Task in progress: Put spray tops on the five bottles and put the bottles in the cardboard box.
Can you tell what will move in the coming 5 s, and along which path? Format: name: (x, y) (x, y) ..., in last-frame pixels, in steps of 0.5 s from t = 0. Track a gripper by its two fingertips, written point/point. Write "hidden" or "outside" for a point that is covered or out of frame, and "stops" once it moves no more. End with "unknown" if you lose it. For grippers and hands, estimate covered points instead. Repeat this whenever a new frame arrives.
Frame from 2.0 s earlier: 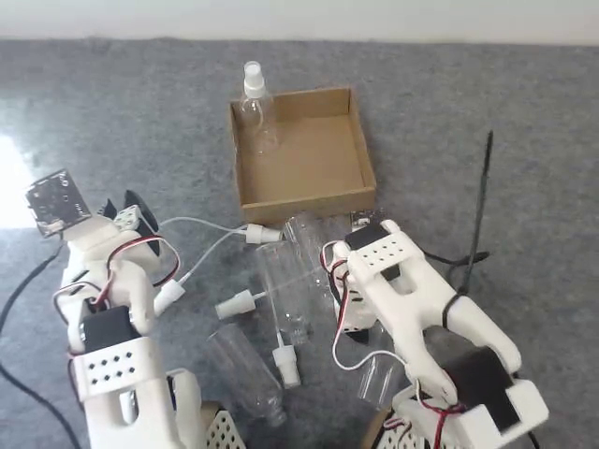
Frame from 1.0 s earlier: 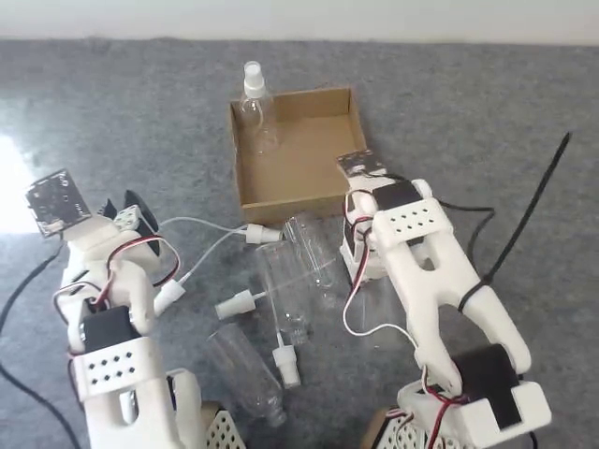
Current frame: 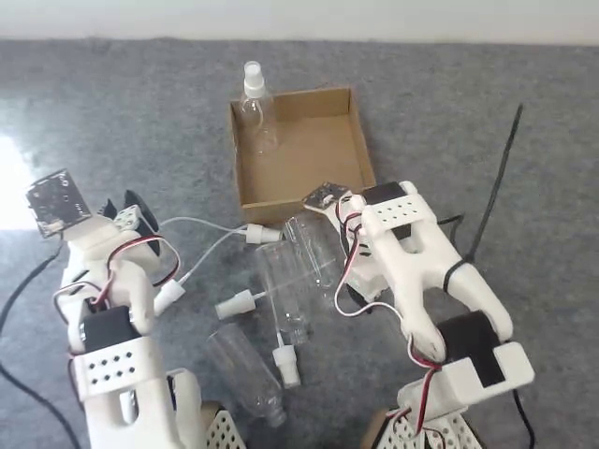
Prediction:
clear plastic bottle: (393, 306) (391, 306) (389, 306) (387, 305) (380, 297) (368, 265) (360, 242) (360, 232) (363, 227) (371, 224) (375, 223)
left gripper: (109, 198)/(128, 190) (109, 198)/(128, 190) (109, 198)/(128, 190) (109, 198)/(128, 190) (109, 198)/(128, 190) (109, 198)/(128, 190) (109, 198)/(128, 190) (108, 196)/(127, 188) (102, 191)/(122, 183) (104, 200)/(126, 196) (121, 230)/(145, 231)
right gripper: (367, 311)/(403, 291) (366, 308)/(403, 292) (365, 306)/(403, 294) (363, 301)/(402, 291) (357, 287)/(397, 278) (348, 261)/(387, 248) (339, 236)/(382, 225) (340, 218)/(387, 216) (343, 214)/(390, 213) (352, 210)/(398, 211) (358, 208)/(403, 210)

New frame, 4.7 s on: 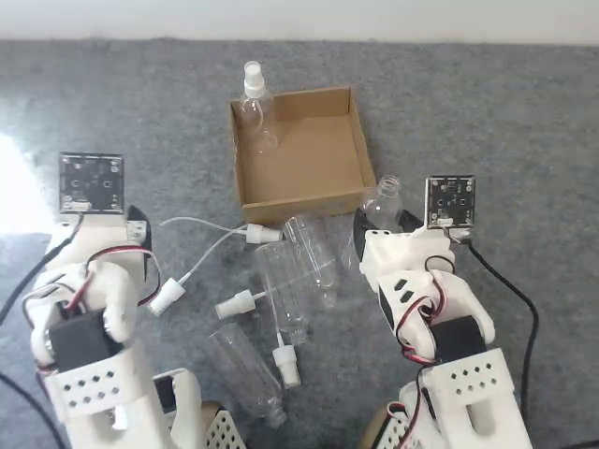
white spray top with tube: (183, 280) (183, 280) (183, 280) (186, 281) (165, 271) (133, 251) (97, 250) (84, 248) (86, 261) stops
left gripper: (109, 209)/(131, 206) (129, 243)/(155, 248) (150, 278)/(179, 290) (156, 294)/(185, 308) (142, 292)/(166, 304) (104, 266)/(122, 282) (70, 254)/(79, 277) (58, 247)/(65, 271) (56, 255)/(64, 278) (59, 261)/(68, 288) (62, 264)/(70, 296)

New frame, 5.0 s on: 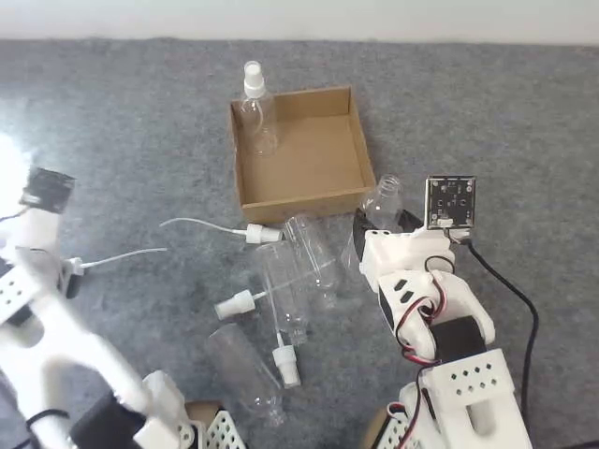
white spray top with tube: (87, 264) (87, 264) (87, 264) (88, 267) (92, 287) (92, 294) (92, 300) (90, 304) (83, 304) (48, 284) (26, 257)
left gripper: (62, 264)/(71, 297) (58, 260)/(55, 292) (54, 256)/(40, 288) (61, 260)/(40, 293) (72, 258)/(49, 297) (81, 261)/(53, 299) (89, 265)/(56, 300) (89, 272)/(60, 300) (78, 278)/(58, 295) (47, 254)/(29, 270) (25, 224)/(11, 240)
right gripper: (358, 208)/(403, 210) (358, 208)/(403, 210) (358, 208)/(403, 210) (358, 208)/(403, 210) (358, 208)/(403, 210) (358, 208)/(403, 210) (358, 208)/(403, 210) (358, 208)/(403, 210) (358, 208)/(403, 210) (357, 209)/(403, 210) (352, 219)/(399, 214)

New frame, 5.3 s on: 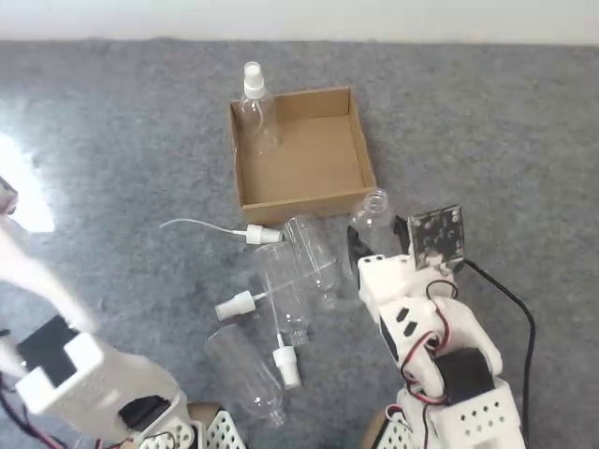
clear plastic bottle: (371, 236) (343, 250) (319, 264) (305, 277) (295, 289) (285, 300) (285, 300) (285, 300) (286, 300) (289, 297) (291, 295)
white spray top with tube: (11, 239) (37, 227) (72, 212) (120, 197) (166, 186) (212, 176) (222, 180) (257, 198) (265, 213) (274, 228) (279, 241)
left gripper: (11, 204)/(0, 221) (27, 185)/(12, 201) (54, 165)/(38, 181) (99, 149)/(88, 162) (144, 138)/(148, 143) (189, 127)/(208, 124) (203, 132)/(223, 131) (246, 153)/(267, 154) (258, 174)/(280, 176) (266, 194)/(290, 198) (265, 208)/(291, 210)
right gripper: (349, 225)/(396, 216) (319, 246)/(364, 228) (295, 265)/(338, 239) (282, 280)/(322, 250) (272, 293)/(310, 260) (262, 307)/(297, 270) (261, 307)/(295, 270) (261, 307)/(295, 270) (262, 306)/(296, 270) (266, 303)/(301, 267) (268, 301)/(302, 265)

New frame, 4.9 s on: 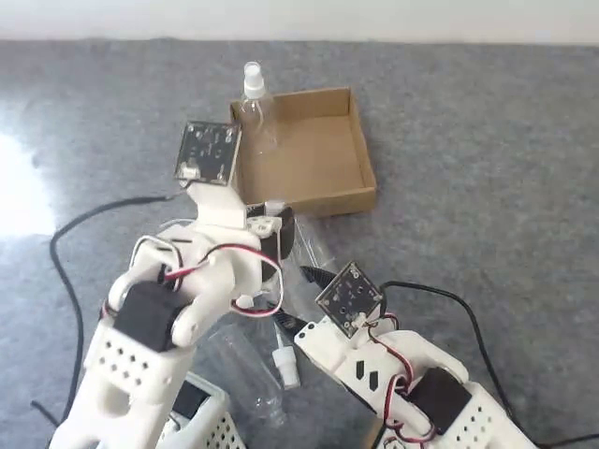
clear plastic bottle: (290, 297) (294, 288) (298, 283) (306, 271) (306, 271) (309, 266) (312, 261) (311, 262) (311, 262) (300, 261) (301, 261)
white spray top with tube: (279, 241) (279, 240) (286, 241) (293, 238) (291, 242) (295, 237) (299, 230) (299, 232) (299, 230) (287, 230) (293, 230)
left gripper: (265, 208)/(291, 210) (263, 209)/(291, 211) (272, 211)/(300, 215) (275, 211)/(303, 216) (273, 220)/(302, 225) (267, 228)/(305, 239) (254, 233)/(301, 249) (205, 221)/(259, 230) (182, 197)/(232, 195) (216, 196)/(260, 204) (234, 202)/(277, 211)
right gripper: (267, 302)/(301, 267) (271, 294)/(305, 258) (275, 290)/(307, 253) (283, 279)/(315, 242) (283, 279)/(315, 242) (285, 271)/(320, 237) (286, 264)/(325, 232) (285, 263)/(324, 234) (285, 261)/(324, 232) (273, 261)/(313, 229) (272, 259)/(314, 226)

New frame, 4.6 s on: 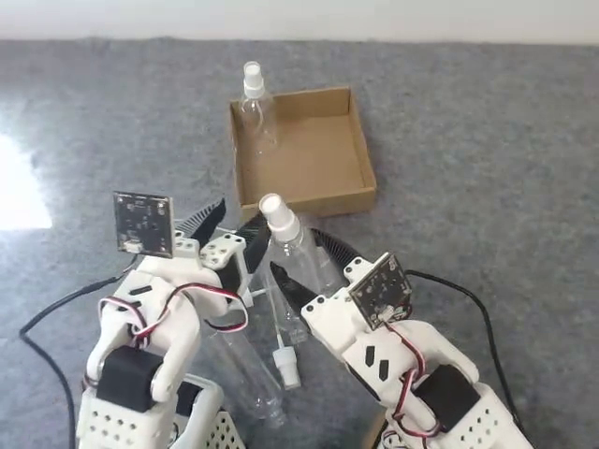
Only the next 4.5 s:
clear plastic bottle: (298, 261) (302, 261) (302, 263) (301, 264) (322, 243) (327, 222) (333, 200) (302, 181) (275, 160) (263, 160)
white spray top with tube: (285, 230) (295, 232) (302, 239) (301, 241) (328, 224) (334, 200) (340, 175) (303, 149) (273, 126) (260, 128)
left gripper: (225, 197)/(268, 208) (236, 203)/(279, 212) (243, 206)/(288, 216) (241, 208)/(286, 218) (177, 199)/(223, 195) (142, 212)/(185, 201) (106, 226)/(147, 207) (98, 228)/(139, 209) stops
right gripper: (271, 261)/(311, 228) (273, 260)/(314, 227) (276, 263)/(317, 229) (275, 263)/(316, 228) (299, 241)/(344, 216) (304, 217)/(352, 194) (310, 193)/(360, 172) (276, 171)/(323, 149) (252, 148)/(294, 129) (243, 150)/(282, 132)

